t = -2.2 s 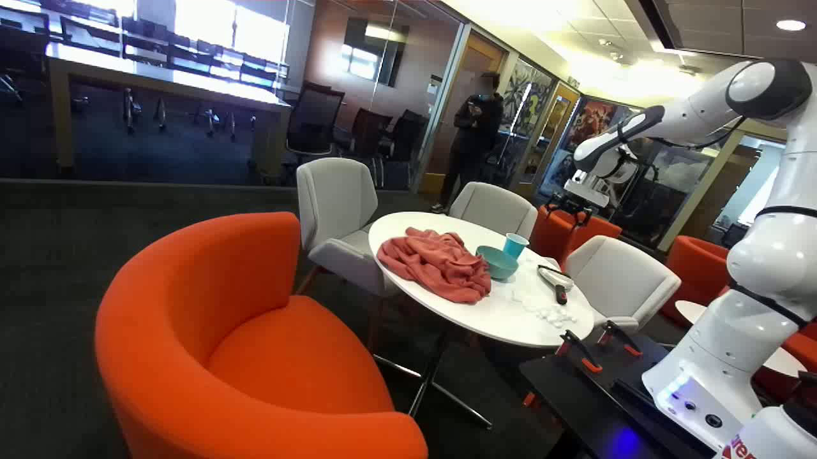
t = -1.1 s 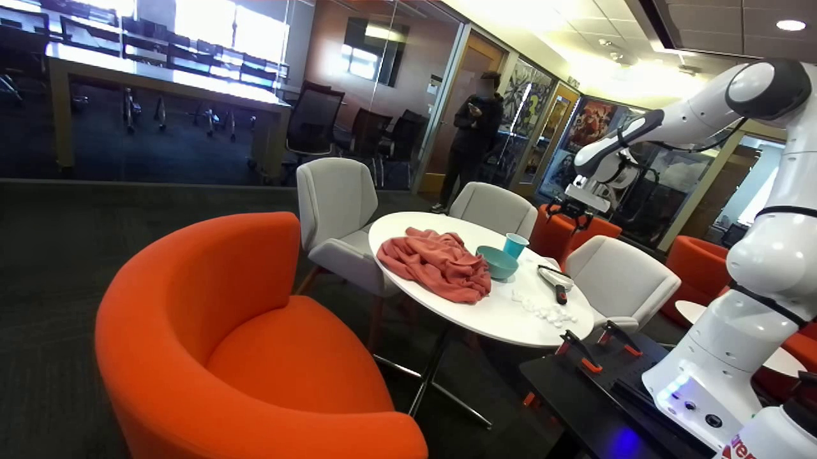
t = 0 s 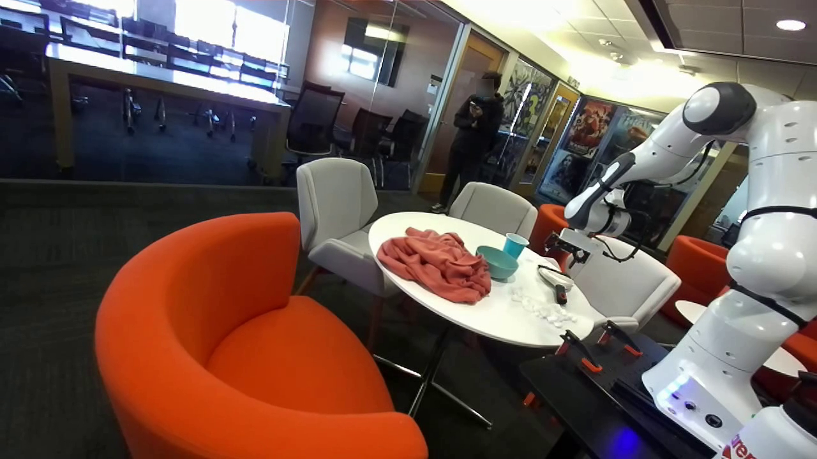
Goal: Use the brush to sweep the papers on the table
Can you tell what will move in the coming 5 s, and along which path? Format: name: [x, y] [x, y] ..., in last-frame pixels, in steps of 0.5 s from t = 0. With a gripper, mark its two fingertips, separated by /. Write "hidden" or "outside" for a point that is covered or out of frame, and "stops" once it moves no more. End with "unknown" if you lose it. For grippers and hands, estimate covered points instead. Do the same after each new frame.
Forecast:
gripper: [569, 266]/[547, 256] [583, 276]/[560, 267] [576, 275]/[553, 265] [574, 282]/[551, 272] [571, 283]/[549, 273] [568, 284]/[545, 275] [573, 292]/[550, 282] [576, 298]/[554, 287] [569, 296]/[554, 288] stops

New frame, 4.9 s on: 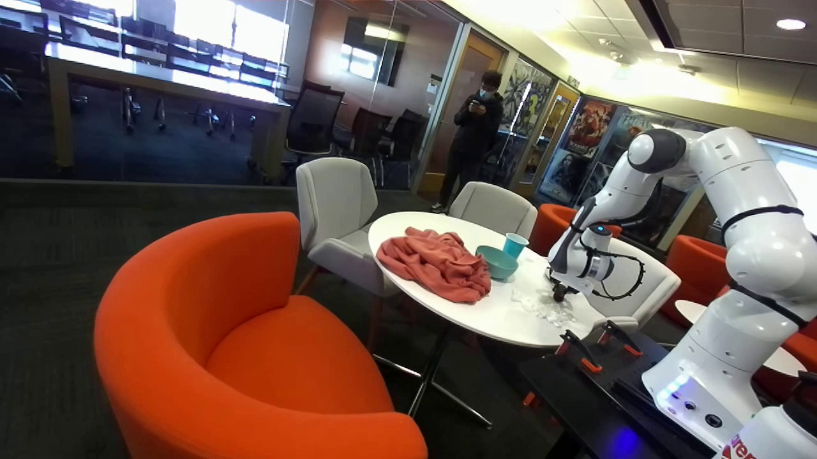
white hand brush with black bristles: [560, 282] [566, 278] [569, 279] [568, 282] [568, 284] [566, 287] [555, 288] [555, 285] [569, 289] [583, 300] [580, 304]
gripper: [564, 293]/[555, 289] [570, 290]/[561, 285] [577, 289]/[568, 284] [574, 281]/[565, 275] [581, 285]/[571, 278] [577, 288]/[568, 281] [571, 287]/[561, 281] [569, 281]/[558, 275] [581, 283]/[570, 278] [590, 297]/[578, 292] [589, 300]/[577, 295]

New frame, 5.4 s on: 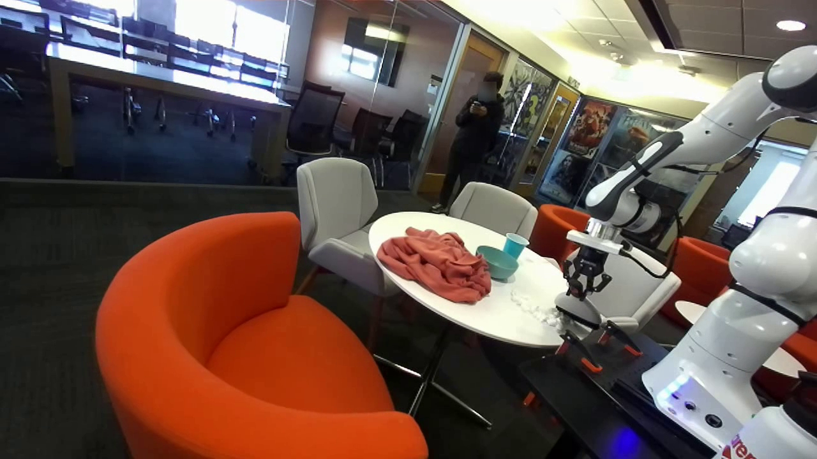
white hand brush with black bristles: [578, 307] [564, 300] [550, 293] [541, 286] [538, 279] [524, 277] [514, 282] [514, 287] [518, 283] [527, 272] [533, 264]
white paper scraps: [537, 310] [533, 311] [528, 312] [524, 311] [522, 309] [522, 310] [521, 312] stops
gripper: [580, 301]/[569, 296] [556, 298]/[545, 292] [543, 294]/[531, 288] [554, 277]/[542, 271] [547, 270]/[537, 266] [531, 275]/[521, 271] [522, 281]/[510, 278] [531, 290]/[519, 288] [533, 279]/[521, 276] [541, 264]/[531, 259] [546, 260]/[536, 254]

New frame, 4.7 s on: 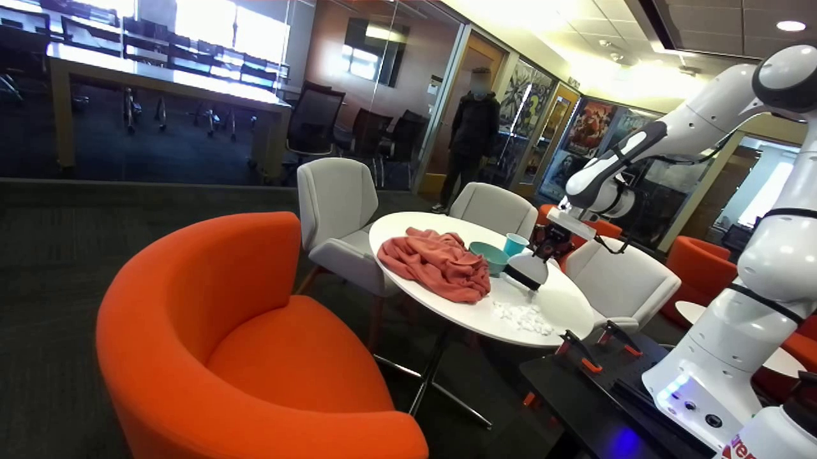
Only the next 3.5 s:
white hand brush with black bristles: [530, 268] [538, 262] [580, 254] [570, 266] [560, 277] [551, 287] stops
gripper: [543, 262]/[533, 256] [551, 257]/[541, 251] [586, 251]/[576, 245] [582, 257]/[573, 252] [557, 283]/[548, 279] [547, 295]/[535, 290] [542, 288]/[518, 278] [552, 292]/[528, 279]

